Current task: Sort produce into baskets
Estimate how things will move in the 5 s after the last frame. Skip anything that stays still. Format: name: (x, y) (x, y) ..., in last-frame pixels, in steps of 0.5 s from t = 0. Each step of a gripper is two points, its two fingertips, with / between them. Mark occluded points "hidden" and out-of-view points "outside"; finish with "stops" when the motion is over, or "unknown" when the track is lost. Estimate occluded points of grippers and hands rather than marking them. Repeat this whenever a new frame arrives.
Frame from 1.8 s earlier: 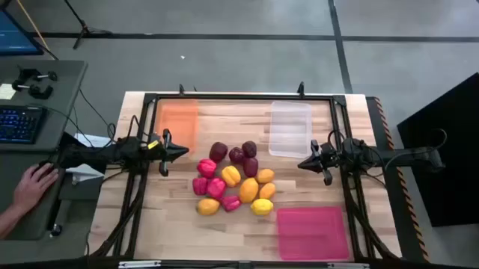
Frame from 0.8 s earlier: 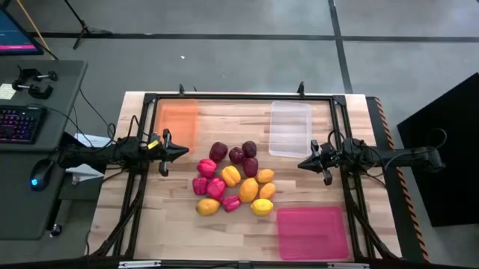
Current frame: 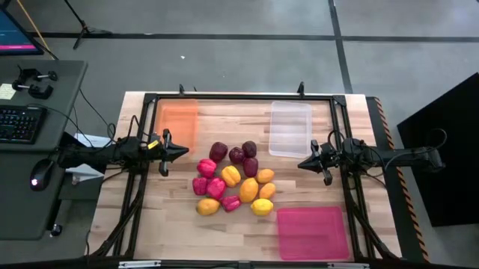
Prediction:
small orange fruit: (265, 176) (265, 176) (265, 176) (265, 176) (265, 176) (265, 176) (269, 175) (274, 174) (281, 171) stops
robot's right gripper: (298, 167)/(298, 167) (298, 167)/(298, 167) (307, 140)/(307, 140) (304, 133)/(304, 133) (264, 135)/(265, 131) (256, 152)/(261, 143) (262, 183)/(261, 171) (265, 183)/(264, 172) (262, 177)/(262, 173) (268, 166)/(268, 158) (286, 182)/(286, 164)

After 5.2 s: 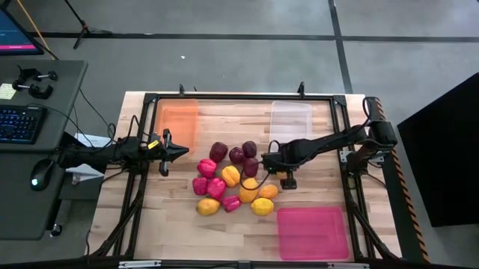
small orange fruit: (282, 172) (283, 174) hidden hidden (293, 120) (290, 124) (285, 129) (283, 134) (282, 138) (279, 145) (279, 144)
robot's right gripper: (283, 180)/(282, 162) (283, 181)/(282, 165) (273, 155)/(274, 143) (288, 120)/(300, 115) (287, 123)/(299, 118) (282, 122)/(297, 117) (266, 148)/(275, 147) (251, 193)/(262, 189) (241, 191)/(258, 188) stops

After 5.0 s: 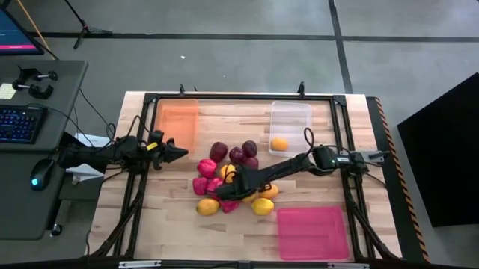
large orange mango: (249, 191) hidden hidden hidden (288, 132) (299, 129) hidden (299, 126) (299, 126) (299, 126) hidden
robot's left gripper: (188, 153)/(188, 153) (188, 151)/(188, 152) (188, 151)/(188, 151) (188, 150)/(188, 151) (188, 150)/(188, 150) (178, 135)/(176, 137) (207, 139)/(207, 150) (216, 140)/(217, 151) (215, 133)/(218, 142) (202, 119)/(203, 128) (200, 117)/(201, 127)
robot's right gripper: (240, 190)/(255, 186) (255, 180)/(269, 173) (277, 142)/(292, 140) (281, 123)/(297, 122) (279, 125)/(298, 123) (275, 119)/(294, 118) (269, 151)/(287, 147) (265, 194)/(276, 180) (268, 195)/(274, 180) (273, 178)/(277, 169) (295, 142)/(306, 137)

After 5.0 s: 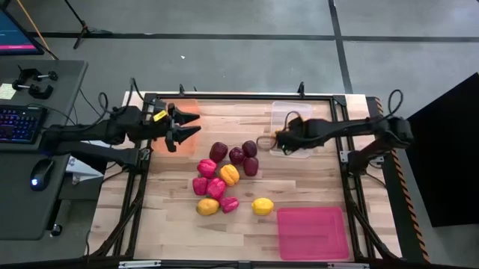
dark red apple: (218, 152) (218, 152) (218, 152) (218, 152) (220, 151) (222, 151) (223, 152) (224, 152) (219, 147) (199, 126) (175, 129)
robot's left gripper: (200, 117)/(201, 127) (207, 123)/(208, 133) (206, 127)/(210, 136) (211, 143)/(218, 152) (216, 144)/(223, 152) (220, 143)/(226, 152) (219, 141)/(227, 154) (221, 143)/(231, 155) (220, 147)/(228, 158) (185, 122)/(197, 131) (168, 125)/(181, 132)
robot's right gripper: (295, 142)/(306, 137) (292, 134)/(304, 132) (284, 130)/(301, 127) (277, 123)/(294, 119) (276, 128)/(293, 123) (276, 128)/(293, 123) (276, 127)/(293, 122) (276, 127)/(293, 122) (276, 126)/(293, 121) (275, 123)/(292, 119) (270, 124)/(287, 120)

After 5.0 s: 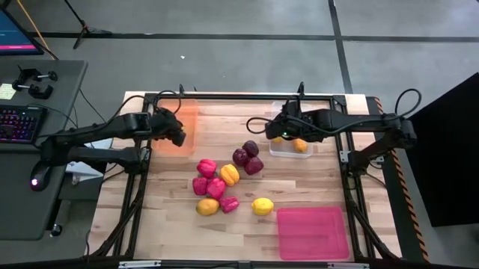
dark red apple: (240, 157) (240, 157) (240, 157) (240, 157) (240, 157) (240, 157) (240, 157) (239, 158) hidden (172, 130) (170, 134)
robot's left gripper: (168, 125)/(181, 132) (170, 124)/(183, 132) (168, 122)/(182, 131) (179, 124)/(194, 131) (212, 144)/(224, 152) (239, 145)/(249, 158) (238, 149)/(247, 164) (238, 152)/(246, 166) (221, 124)/(227, 137) (166, 126)/(178, 131) (164, 129)/(177, 136)
robot's right gripper: (270, 124)/(287, 120) (269, 125)/(286, 121) (269, 125)/(286, 121) (270, 125)/(286, 121) (281, 129)/(299, 123) (282, 130)/(299, 124) (281, 129)/(298, 124) (281, 129)/(298, 124) (284, 128)/(301, 123) stops

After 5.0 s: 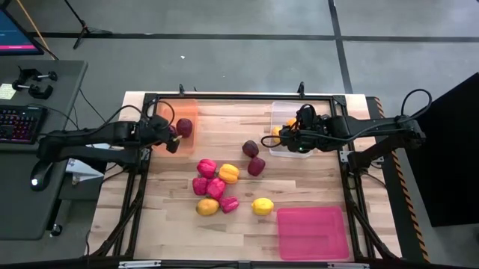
dark purple fruit: (251, 149) (251, 149) (251, 149) hidden hidden hidden hidden (177, 114) (179, 113) stops
robot's left gripper: (164, 129)/(177, 136) (176, 132)/(190, 136) (227, 136)/(234, 151) (257, 135)/(254, 152) (253, 141)/(251, 158) (242, 128)/(243, 141) (178, 108)/(189, 115) (166, 116)/(180, 121) (161, 110)/(177, 115) (182, 118)/(196, 123) (220, 140)/(231, 153)

